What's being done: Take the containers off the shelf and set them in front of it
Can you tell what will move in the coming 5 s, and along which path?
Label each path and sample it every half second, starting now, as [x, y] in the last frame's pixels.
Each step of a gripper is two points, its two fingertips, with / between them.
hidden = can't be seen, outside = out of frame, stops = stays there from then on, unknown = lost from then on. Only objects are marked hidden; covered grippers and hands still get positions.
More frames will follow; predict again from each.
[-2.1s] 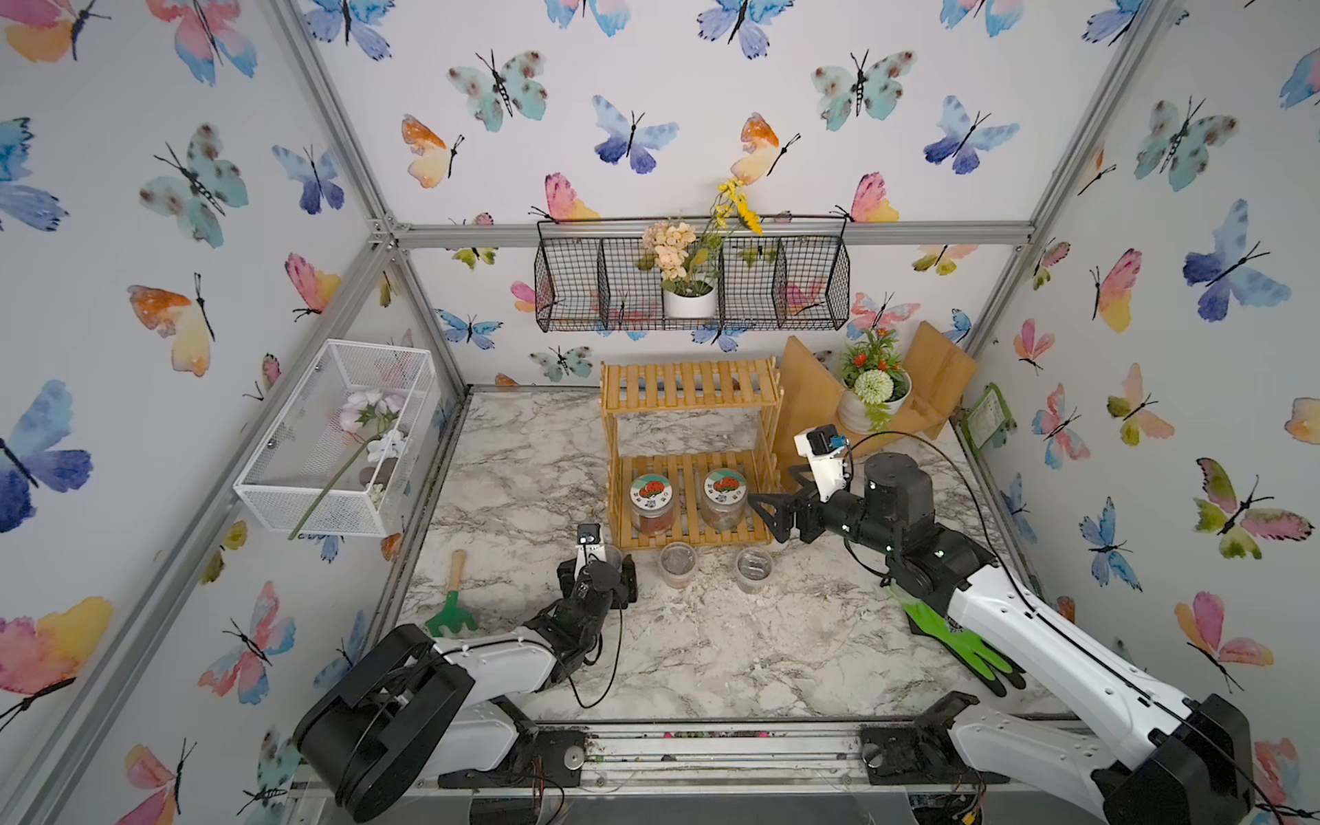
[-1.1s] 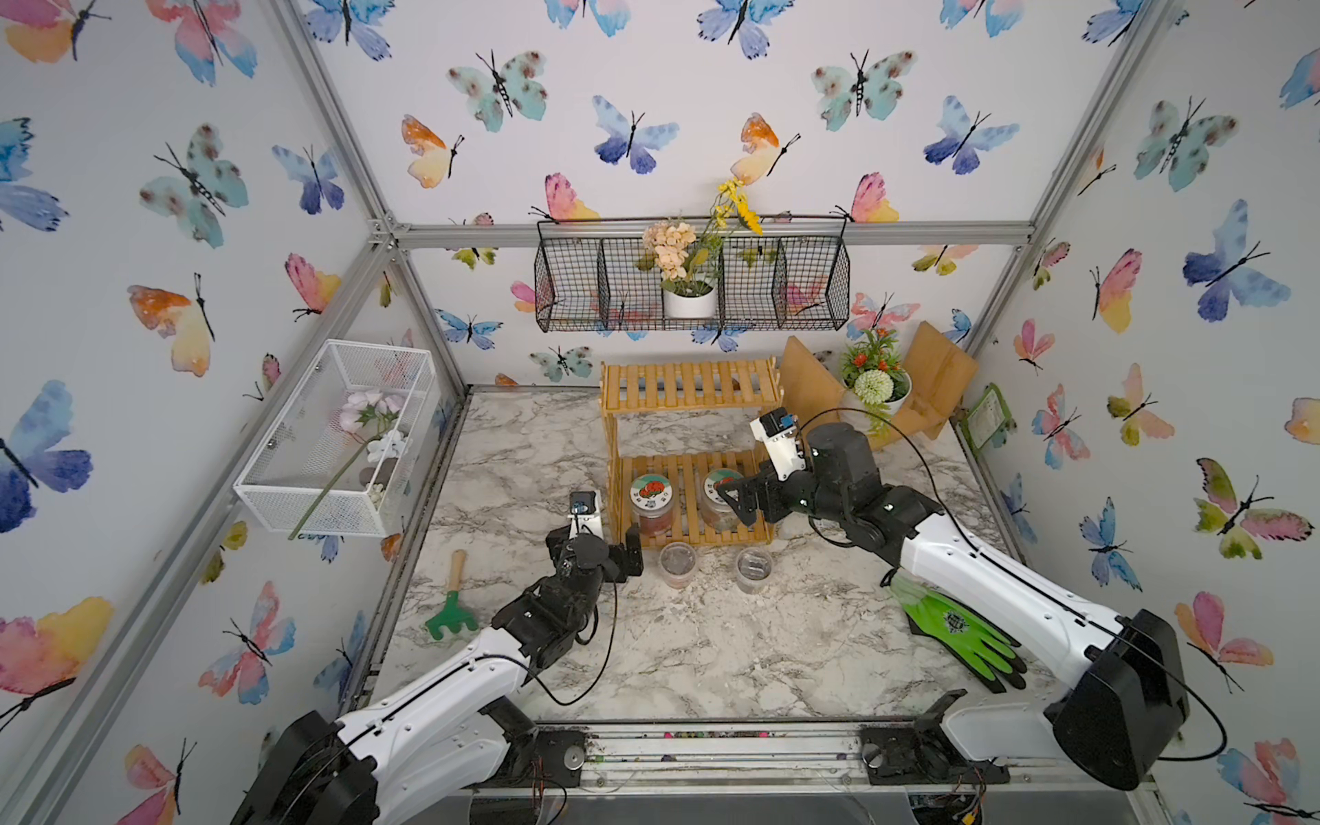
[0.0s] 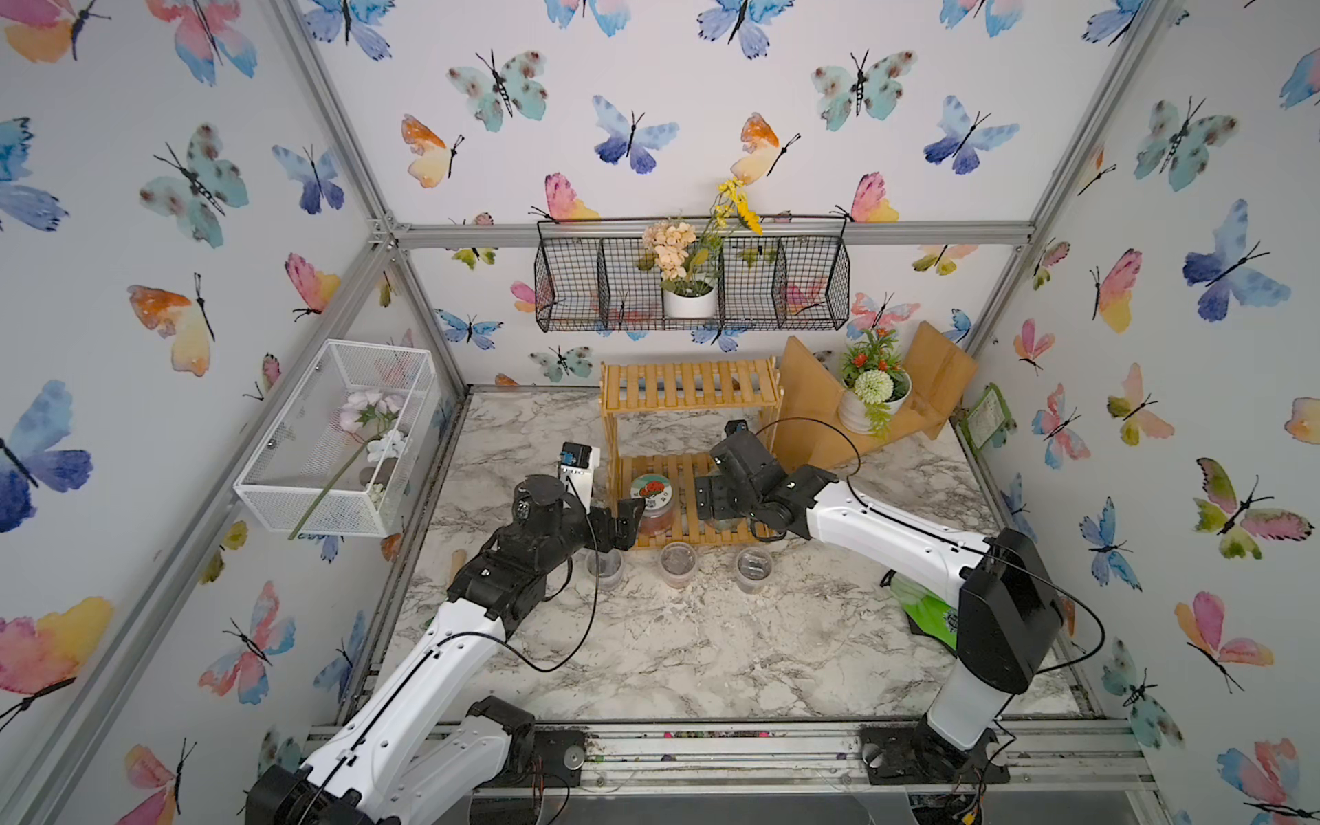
clear jar with strawberry lid: [722, 497] [722, 497] [722, 497] [722, 497] [722, 497] [724, 494] [726, 503] [734, 540] [749, 589] [763, 615] [763, 621]
right gripper: [695, 481]/[751, 474] [695, 482]/[751, 480] [693, 488]/[750, 486] [694, 491]/[748, 489] [697, 493]/[747, 491] [700, 491]/[747, 487] [703, 506]/[749, 495] [712, 552]/[757, 532] [729, 605]/[772, 579] [742, 631]/[786, 604] [738, 631]/[795, 605]

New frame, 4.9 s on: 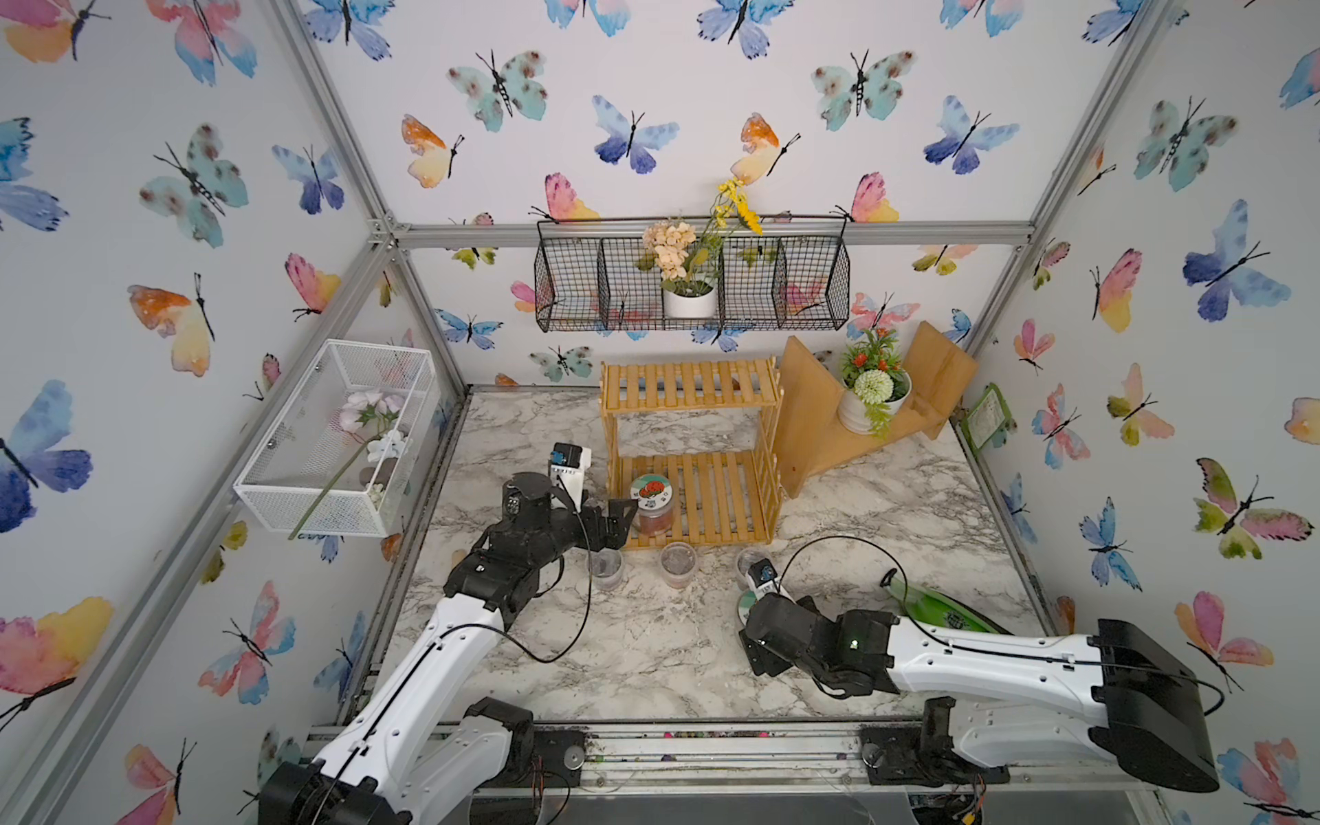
left gripper: [580, 487]/[639, 499] [581, 487]/[639, 501] [624, 478]/[682, 501] [641, 471]/[707, 483] [633, 477]/[699, 483] [627, 487]/[691, 489] [625, 494]/[687, 494] [625, 499]/[683, 499] [629, 499]/[677, 499] [628, 493]/[675, 493] [631, 489]/[679, 491]
right gripper: [738, 631]/[792, 606] [736, 631]/[809, 599] [733, 606]/[807, 576] [755, 569]/[812, 546] [751, 563]/[809, 538] [753, 557]/[811, 532] [758, 555]/[816, 530] [761, 553]/[819, 528] [761, 551]/[819, 526] [762, 544]/[820, 520] [763, 536]/[821, 514]

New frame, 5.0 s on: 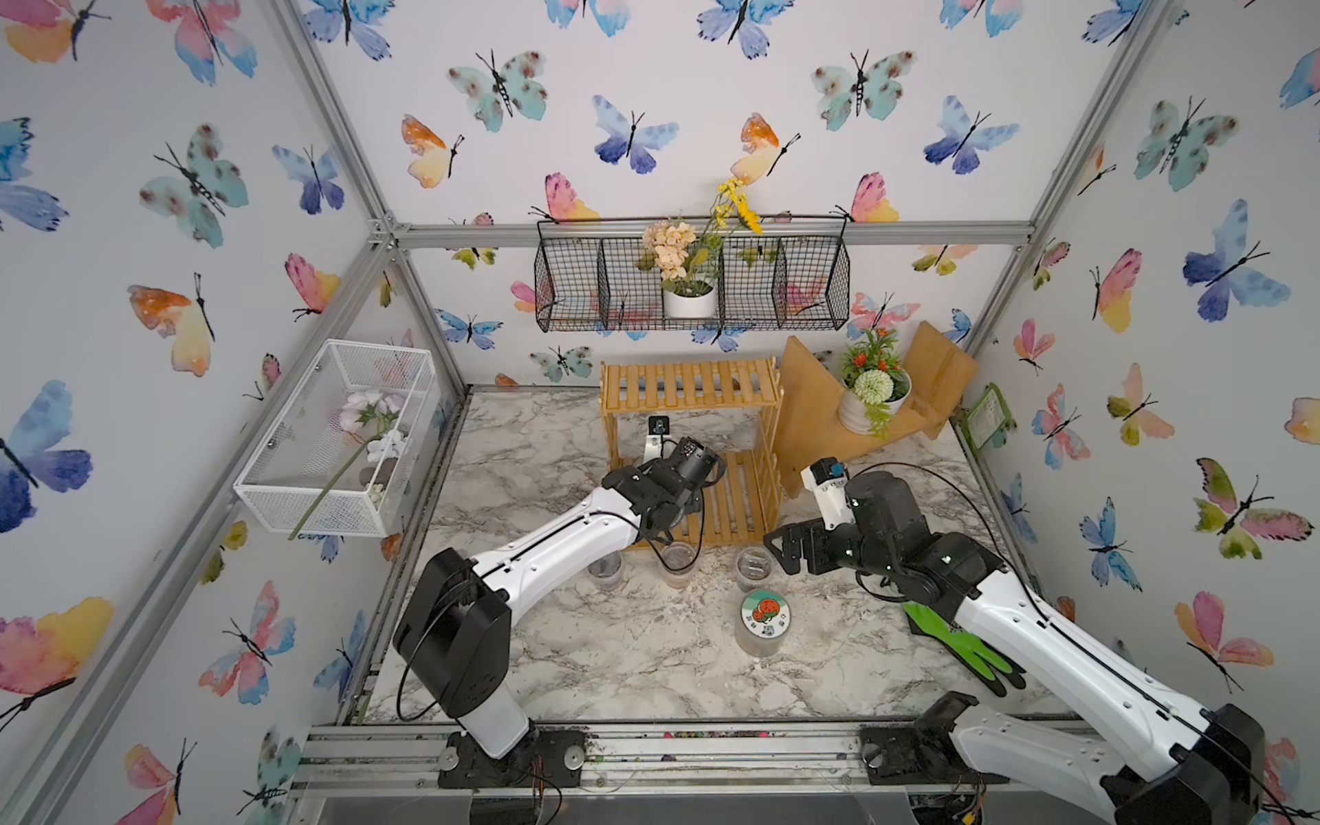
left gripper: [631, 489]/[679, 491] [629, 514]/[679, 524] [639, 565]/[691, 584] [639, 592]/[697, 613] [648, 598]/[703, 621] [646, 598]/[709, 623] [641, 584]/[714, 613] [582, 535]/[666, 548] [524, 511]/[610, 511] [497, 512]/[577, 504] [490, 520]/[564, 505]
right gripper: [763, 536]/[821, 514] [763, 534]/[821, 511] [761, 540]/[821, 518] [763, 544]/[823, 520] [763, 544]/[823, 522] [763, 544]/[823, 522] [759, 542]/[819, 520] [794, 500]/[854, 486] [826, 486]/[889, 481] [846, 493]/[911, 494] [859, 500]/[924, 507]

